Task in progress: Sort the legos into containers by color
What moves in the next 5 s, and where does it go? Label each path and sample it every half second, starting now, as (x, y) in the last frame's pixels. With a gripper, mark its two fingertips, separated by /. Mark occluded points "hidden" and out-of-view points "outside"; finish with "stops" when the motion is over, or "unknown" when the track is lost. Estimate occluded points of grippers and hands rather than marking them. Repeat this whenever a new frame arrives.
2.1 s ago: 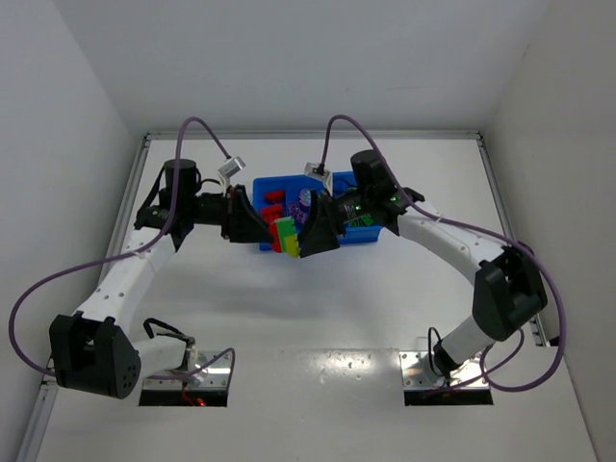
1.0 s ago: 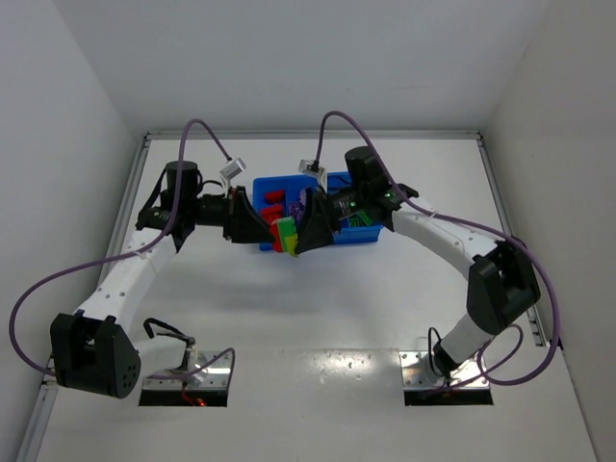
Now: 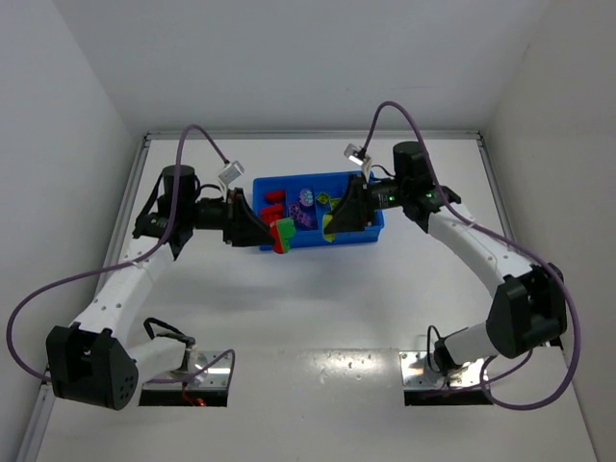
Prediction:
red lego piece: (276, 238) (276, 238) (276, 237) (275, 236) (277, 238) (277, 239) (279, 242) (278, 242) (267, 218) (271, 218) (272, 218)
lime yellow lego piece: (329, 227) (335, 218) (336, 211) (337, 204) hidden (337, 204) stops
long green lego piece: (283, 236) (283, 236) (282, 235) (282, 234) (284, 237) (284, 238) (301, 235) (353, 211) (356, 210) (357, 211) (349, 221)
small green lego brick: (289, 227) (289, 227) (288, 226) (288, 225) (290, 228) (289, 230) (306, 228) (358, 208) (360, 208) (355, 207) (350, 210)
robot's left gripper: (275, 234)/(276, 239) (274, 234)/(275, 238) (274, 233)/(275, 237) (274, 233)/(275, 238) (276, 236)/(276, 240) (277, 238)/(277, 242) (277, 241)/(278, 245) (277, 240)/(278, 244) (258, 210)/(266, 211) (264, 203)/(276, 205) (267, 206)/(284, 213)
robot's right gripper: (324, 228)/(323, 223) (334, 205)/(339, 202) (324, 188)/(334, 184) (323, 198)/(328, 189) (305, 233)/(300, 221) (287, 233)/(281, 222) (308, 226)/(307, 221) (356, 203)/(357, 200) (361, 205)/(362, 201) (361, 210)/(362, 205) (354, 215)/(356, 213)

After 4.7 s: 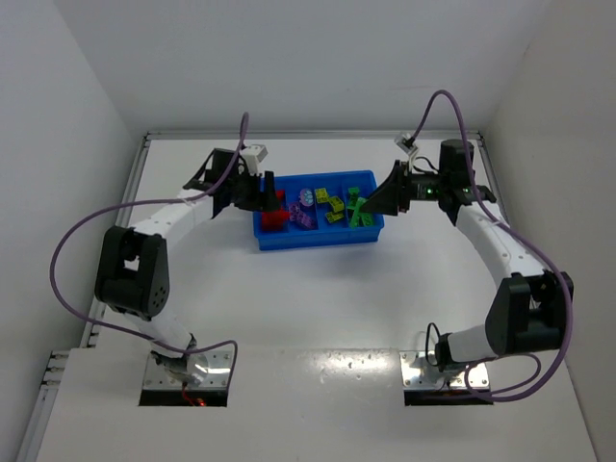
long green lego piece: (357, 212) (338, 215) (323, 209) (319, 211) (316, 208) (317, 206) (325, 206) (349, 205) stops
small green lego brick: (353, 206) (337, 212) (320, 214) (314, 214) (310, 208) (301, 197) (291, 187) (290, 180) (306, 179) (341, 177) hidden
robot's left gripper: (262, 203)/(280, 206) (280, 213)/(293, 224) (291, 215)/(303, 225) (297, 212)/(310, 222) (304, 210)/(314, 218) (306, 211)/(308, 213) (284, 197)/(286, 198) (286, 188)/(288, 189) (298, 188)/(300, 189) (339, 188)/(341, 189) (359, 196)/(361, 197)
robot's right gripper: (360, 207)/(362, 203) (341, 209)/(345, 209) (327, 200)/(332, 201) (320, 200)/(325, 201) (312, 204)/(318, 204) (312, 203)/(317, 204) (327, 196)/(333, 196) (357, 191)/(366, 188) (352, 203)/(371, 196) (395, 169)/(420, 162) (417, 196)/(443, 193)

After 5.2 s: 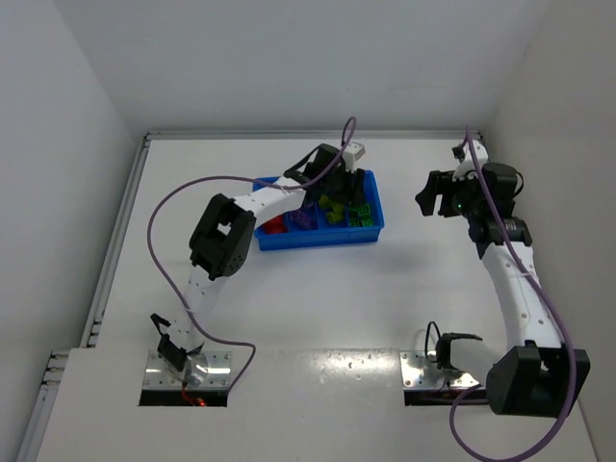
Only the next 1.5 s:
robot's left gripper: (353, 196)/(365, 201) (348, 178)/(367, 188) (240, 189)/(269, 204) (208, 210)/(240, 221)
robot's right gripper: (418, 196)/(444, 192) (410, 200)/(435, 196) (394, 212)/(415, 208) (394, 225)/(416, 220)

